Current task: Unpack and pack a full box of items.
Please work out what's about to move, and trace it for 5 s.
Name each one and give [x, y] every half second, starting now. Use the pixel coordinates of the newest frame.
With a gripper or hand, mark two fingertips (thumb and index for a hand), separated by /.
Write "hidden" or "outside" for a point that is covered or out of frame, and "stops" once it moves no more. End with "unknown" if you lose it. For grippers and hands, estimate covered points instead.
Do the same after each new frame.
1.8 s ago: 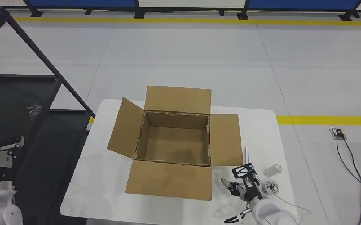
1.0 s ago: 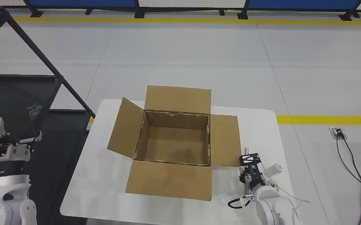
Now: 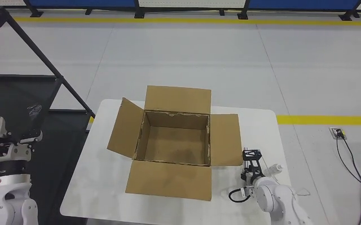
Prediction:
metal rod with dark band: [246, 172] [250, 159] [253, 146] [234, 134] [184, 123] hidden hidden hidden hidden [182, 146] [182, 146]
robot's left gripper: [34, 131]/outside [32, 132]/outside [34, 131]/outside [36, 133]/outside [37, 135]/outside [39, 137]/outside [35, 139]/outside [34, 139]/outside [35, 139]/outside [39, 139]/outside [39, 139]/outside
robot's right gripper: [241, 170]/[249, 170] [245, 170]/[245, 170] [260, 152]/[261, 152] [230, 131]/[231, 131] [177, 119]/[178, 119] [166, 134]/[167, 133] [175, 140]/[176, 140] [177, 146]/[183, 140] [170, 147]/[176, 141] [166, 146]/[178, 136] [216, 157]/[251, 140]

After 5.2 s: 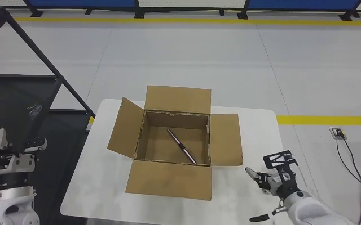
round metal part: [270, 188] [270, 188] [272, 187] [275, 174] [261, 156] [189, 137] [160, 137] [164, 141] [166, 144] stops
robot's right gripper: [244, 170]/[282, 160] [264, 189]/[296, 189] [266, 189]/[278, 188] [273, 183]/[284, 182] [254, 158]/[268, 154] [178, 140]/[189, 132] [156, 143]/[166, 136] [161, 148]/[170, 143] [154, 151]/[176, 137] [153, 149]/[177, 133] [227, 157]/[265, 147]

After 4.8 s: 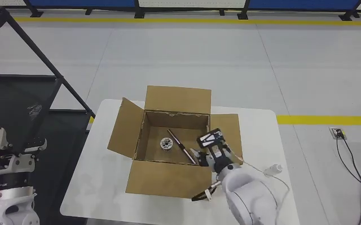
small white bottle: [273, 170] [273, 170] [273, 170] [274, 163] [233, 141] hidden hidden hidden [183, 132] [179, 131] [179, 131]
robot's right gripper: [188, 151]/[219, 136] [266, 170]/[305, 170] [265, 170]/[292, 171] [273, 161]/[279, 161] [229, 142]/[236, 139] [170, 135]/[176, 131] [180, 134]/[185, 131] [179, 133]/[193, 127] [179, 132]/[196, 124] [176, 141]/[204, 128] [175, 144]/[206, 129]

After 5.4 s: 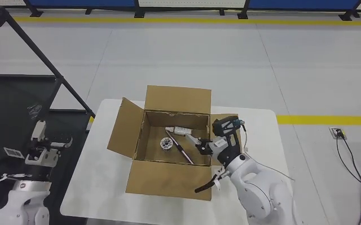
cardboard box: [175, 142] [176, 142] [179, 143] [178, 143] [176, 143] [174, 143] [173, 143] [173, 143] [173, 141] [174, 136] [174, 131]
robot's left gripper: [65, 135]/[39, 122] [105, 138]/[102, 126] [127, 141]/[130, 133] [141, 144]/[148, 136] [144, 146]/[152, 134] [146, 146]/[155, 132] [139, 138]/[144, 124] [101, 155]/[99, 138] [121, 181]/[123, 166] [132, 180]/[127, 162] [133, 168]/[124, 147]
robot's right gripper: [183, 137]/[216, 123] [226, 132]/[248, 129] [229, 132]/[248, 138] [219, 130]/[227, 129] [190, 133]/[202, 132] [181, 142]/[198, 137] [179, 140]/[197, 134] [181, 127]/[200, 122] [203, 99]/[218, 106] [215, 90]/[228, 102] [206, 91]/[212, 104]

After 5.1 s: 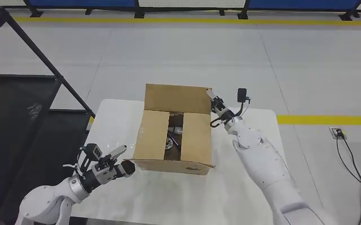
cardboard box: [174, 130] [174, 134] [174, 140] stops
robot's left gripper: [133, 166]/[124, 145] [132, 152]/[123, 132] [137, 148]/[134, 132] [142, 148]/[141, 133] [143, 146]/[141, 131] [151, 141]/[153, 126] [152, 137]/[154, 121] [116, 122]/[99, 102] [94, 127]/[74, 106] [101, 143]/[106, 127] [103, 148]/[111, 133]
robot's right gripper: [207, 89]/[212, 103] [214, 81]/[213, 93] [203, 97]/[205, 108] [201, 99]/[207, 110] [190, 96]/[198, 110] [192, 105]/[203, 120] [189, 111]/[199, 126] [190, 117]/[198, 133] [190, 117]/[198, 132] stops

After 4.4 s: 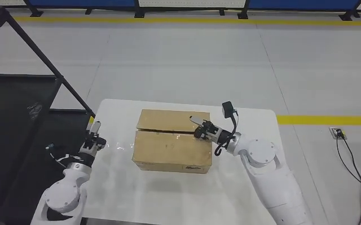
robot's left gripper: [100, 140]/[98, 121] [103, 147]/[110, 132] [105, 149]/[129, 145] [112, 145]/[139, 148] [113, 142]/[141, 144] [102, 139]/[132, 135] [99, 142]/[127, 134] [100, 145]/[126, 134] [101, 144]/[127, 133] stops
robot's right gripper: [191, 117]/[197, 131] [191, 116]/[196, 131] [192, 117]/[196, 132] [190, 117]/[194, 132] [189, 117]/[193, 132] [188, 117]/[193, 132] [187, 116]/[192, 132] [186, 116]/[190, 132] [178, 115]/[182, 132] [168, 117]/[174, 133] [160, 120]/[169, 134]

